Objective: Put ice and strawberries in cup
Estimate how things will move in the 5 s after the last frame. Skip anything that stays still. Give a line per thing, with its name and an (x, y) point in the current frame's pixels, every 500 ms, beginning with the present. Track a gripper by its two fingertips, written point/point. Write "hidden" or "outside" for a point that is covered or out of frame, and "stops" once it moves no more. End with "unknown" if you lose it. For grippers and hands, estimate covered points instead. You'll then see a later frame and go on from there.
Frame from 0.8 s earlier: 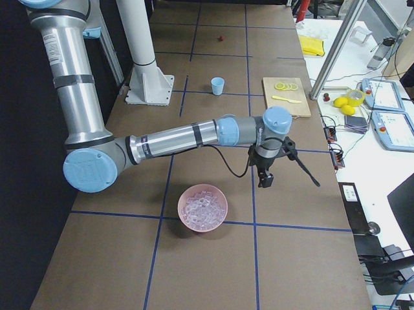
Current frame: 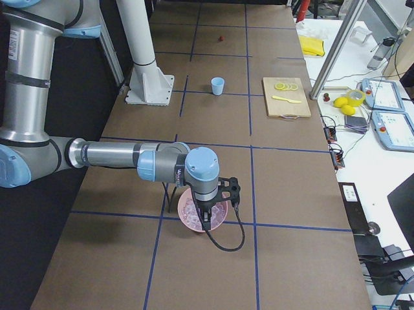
red strawberry: (221, 38) (221, 38) (221, 38) (221, 38) (221, 38) (221, 38) (221, 37) (222, 35) (226, 33) (228, 37) (224, 50)
robot's left gripper: outside/(243, 4) (237, 19)/(236, 25) (230, 29)/(228, 34) (227, 31)/(226, 37) (227, 32)/(225, 38) (226, 34)/(224, 39) (225, 36)/(224, 38) (227, 32)/(226, 34) (232, 30)/(232, 32) (232, 39)/(232, 41) (228, 53)/(229, 55)

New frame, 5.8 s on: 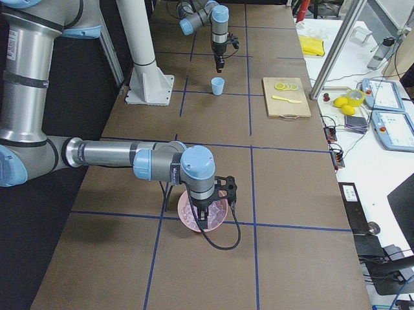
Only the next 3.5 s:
robot's left gripper: (224, 69)/(226, 72) (223, 66)/(226, 73) (228, 55)/(229, 63) (242, 30)/(239, 37) (250, 2)/(246, 7) outside outside outside

